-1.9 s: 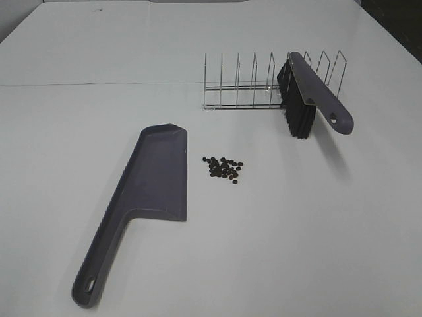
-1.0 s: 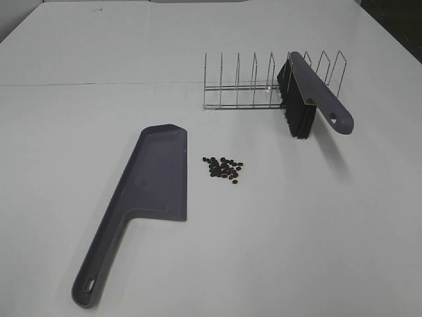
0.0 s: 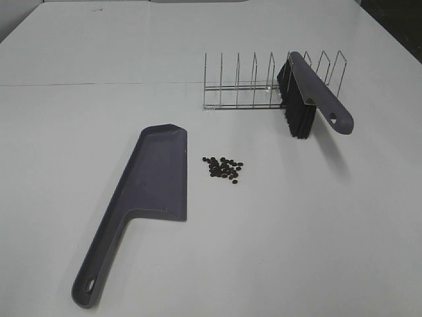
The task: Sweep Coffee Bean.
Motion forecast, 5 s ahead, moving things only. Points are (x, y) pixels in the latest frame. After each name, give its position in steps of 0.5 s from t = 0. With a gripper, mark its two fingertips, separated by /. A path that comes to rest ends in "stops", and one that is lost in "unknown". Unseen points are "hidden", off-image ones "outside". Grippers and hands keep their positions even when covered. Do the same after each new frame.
left gripper: outside outside outside outside outside (0, 208)/(44, 220) (43, 208)/(106, 220) (66, 220)/(137, 231) (83, 230)/(131, 237) (96, 234)/(124, 239) (96, 235)/(122, 239)

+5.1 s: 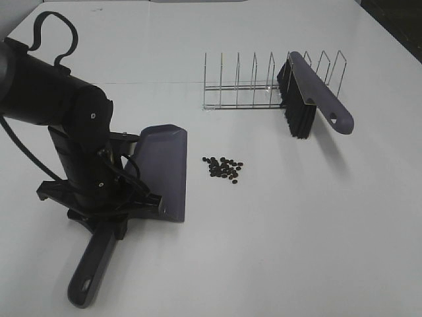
dark purple dustpan: (140, 197) (136, 183) (136, 181) (138, 182) (138, 182) (138, 183) (138, 183) (138, 183) (138, 184) (135, 189) (130, 198)
purple brush with black bristles: (309, 97) (309, 97) (309, 97) (309, 97) (309, 97) (309, 97) (309, 97) (308, 97) (310, 96) (330, 93) (362, 87)
left gripper: (96, 235)/(121, 239) (90, 219)/(115, 224) (90, 217)/(116, 222) (91, 219)/(117, 223) (91, 219)/(117, 223) (91, 219)/(117, 223) (91, 219)/(117, 223) (91, 219)/(117, 223) (91, 218)/(118, 223) (89, 224)/(115, 229) (84, 235)/(110, 240)
right gripper: outside outside outside outside (401, 91)/(416, 99) (312, 67)/(370, 76) (285, 96)/(337, 99) (290, 104)/(320, 103) (297, 104)/(318, 103) (315, 100)/(339, 100) (344, 95)/(375, 95)

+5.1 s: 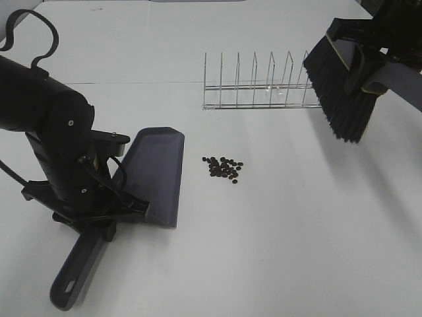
dark purple dustpan: (130, 199) (134, 197) (138, 193) (139, 194) (139, 194) (139, 194) (138, 194) (138, 194) (138, 196) stops
purple brush with black bristles: (367, 87) (369, 95) (344, 130) (305, 170) (261, 191) (210, 184) (181, 155) (199, 118) (257, 100) (297, 114) (305, 127)
coffee beans: (223, 169) (223, 169) (223, 169) (223, 169) (214, 169) (191, 168) (159, 175) (152, 177) stops
left gripper: (83, 236)/(109, 241) (88, 234)/(114, 239) (92, 228)/(117, 234) (91, 227)/(116, 234) (91, 227)/(116, 234) (91, 227)/(116, 234) (91, 227)/(116, 234) (91, 227)/(116, 234) (91, 229)/(116, 237) (91, 232)/(116, 240) (93, 234)/(118, 241)
right gripper: (347, 94)/(379, 94) (352, 107)/(383, 104) (330, 141)/(356, 137) (289, 177)/(312, 173) (244, 194)/(266, 192) (191, 184)/(216, 186) (162, 156)/(191, 160) (181, 123)/(211, 125) (240, 108)/(269, 105) (281, 122)/(309, 117) (291, 136)/(316, 131)

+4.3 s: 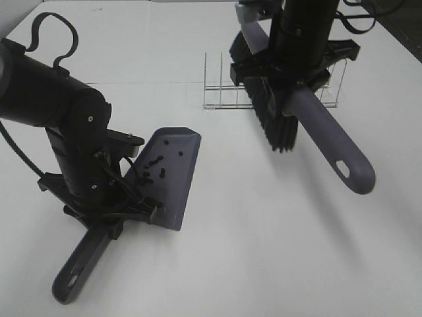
purple brush with black bristles: (293, 108) (302, 121) (310, 134) (314, 140) (311, 129) (307, 122) (301, 118) (294, 107) (293, 103) (292, 97) (292, 98)
right gripper: (276, 116)/(306, 111) (286, 129)/(313, 125) (296, 143)/(320, 138) (301, 150)/(323, 145) (297, 139)/(320, 136) (293, 131)/(316, 130) (287, 126)/(310, 125) (283, 115)/(305, 113) (282, 111)/(303, 110) (276, 98)/(302, 99) (270, 70)/(310, 78)

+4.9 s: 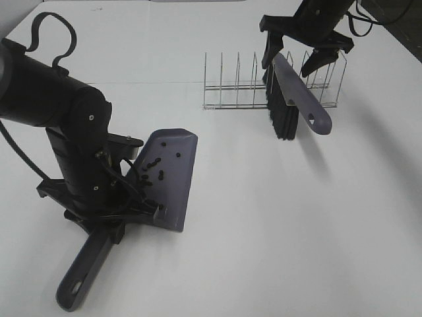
dark purple dustpan: (139, 201) (146, 193) (152, 186) (157, 180) stops
coffee beans: (152, 181) (157, 176) (163, 171) (166, 168) stops
left gripper: (92, 237)/(117, 244) (97, 227)/(130, 237) (102, 217)/(144, 230) (97, 193)/(146, 208) (37, 129)/(61, 139) outside outside outside outside outside outside
right gripper: (264, 68)/(304, 77) (308, 80)/(348, 89) (351, 92)/(392, 101) (397, 104)/(421, 113) outside outside outside outside outside outside outside

